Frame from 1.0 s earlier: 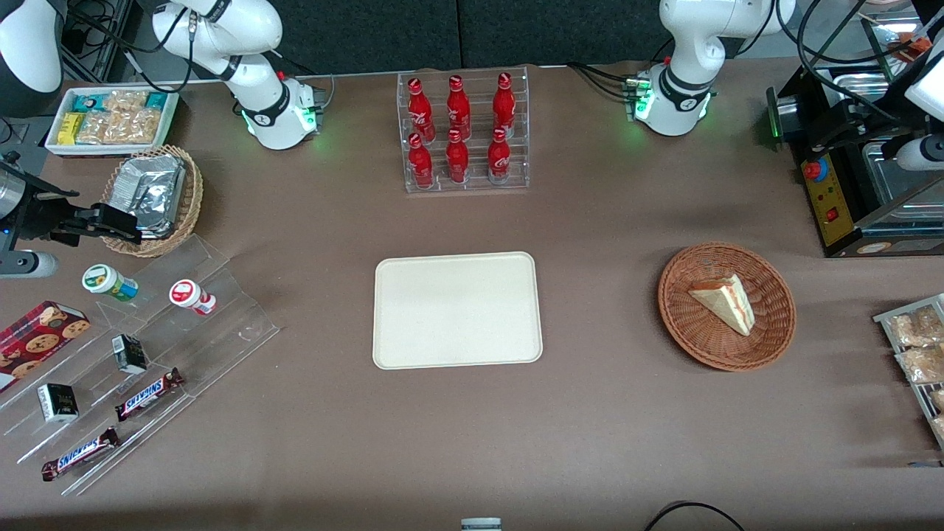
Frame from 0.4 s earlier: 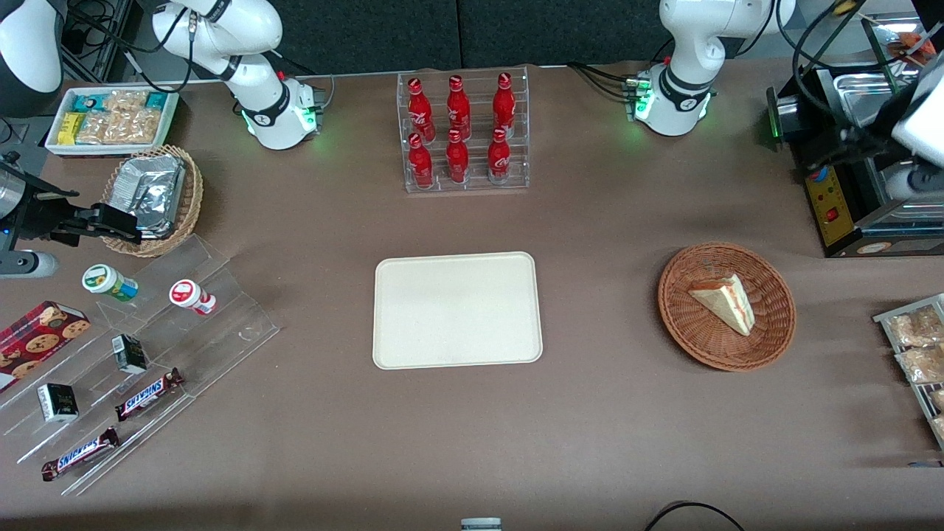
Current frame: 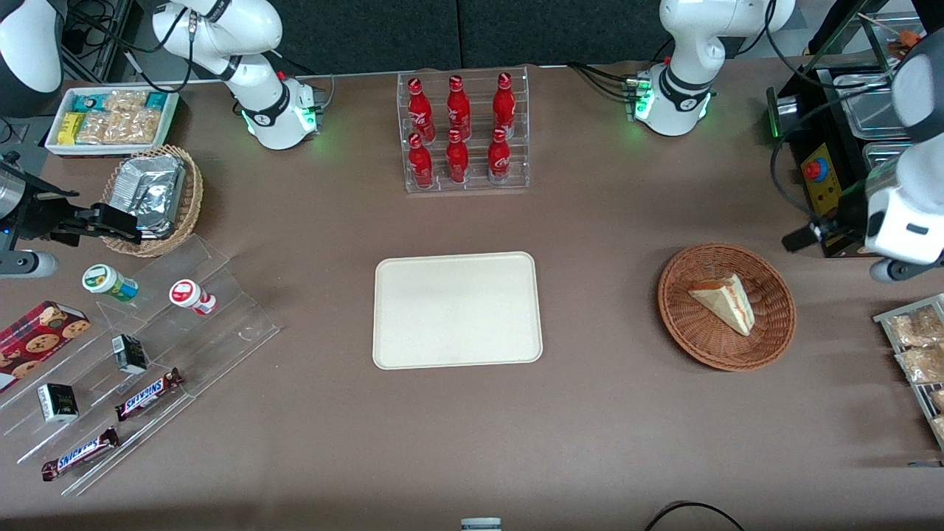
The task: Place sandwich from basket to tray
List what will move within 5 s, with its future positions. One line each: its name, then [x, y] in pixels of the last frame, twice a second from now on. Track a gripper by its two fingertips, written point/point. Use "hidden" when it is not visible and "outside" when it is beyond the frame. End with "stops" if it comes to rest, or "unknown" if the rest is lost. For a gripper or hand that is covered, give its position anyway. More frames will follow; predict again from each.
triangular sandwich: [726, 302] [726, 302] [726, 302] [726, 302] [726, 303] [726, 304] [734, 296] [708, 279] [624, 269] [542, 279] [499, 294]
gripper: [788, 244]/[836, 222] [758, 284]/[787, 255] [737, 302]/[756, 272] [722, 306]/[742, 276] [708, 304]/[729, 276] [714, 297]/[723, 285] [724, 289]/[728, 283] [719, 255]/[726, 249] [625, 233]/[634, 229] [526, 246]/[536, 245] [480, 265]/[489, 263]

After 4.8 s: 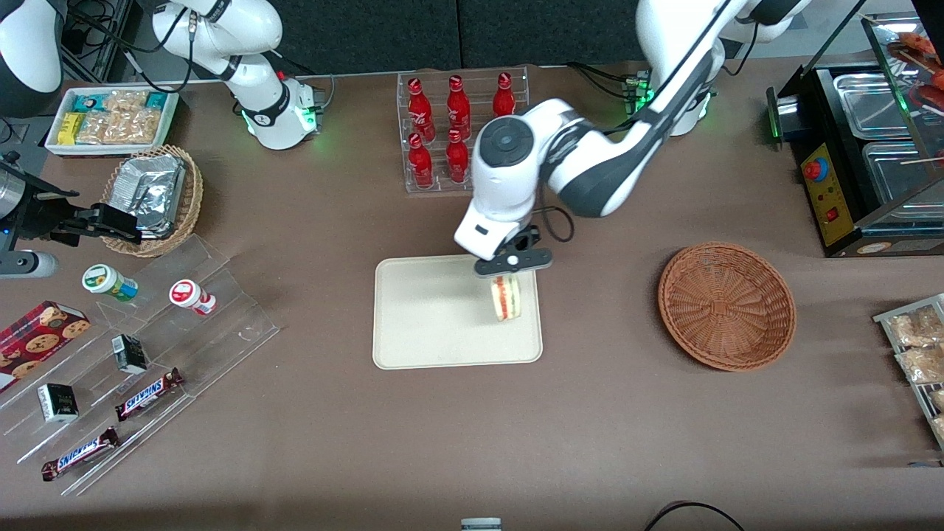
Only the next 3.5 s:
triangular sandwich: [504, 292] [490, 297] [477, 299] stops
gripper: [495, 261]/[504, 259] [477, 268]/[485, 267] [473, 279]/[481, 278] [464, 280]/[479, 279] [452, 283]/[494, 276] [516, 269]/[563, 248] [593, 250]/[643, 225] [734, 190]/[793, 175]

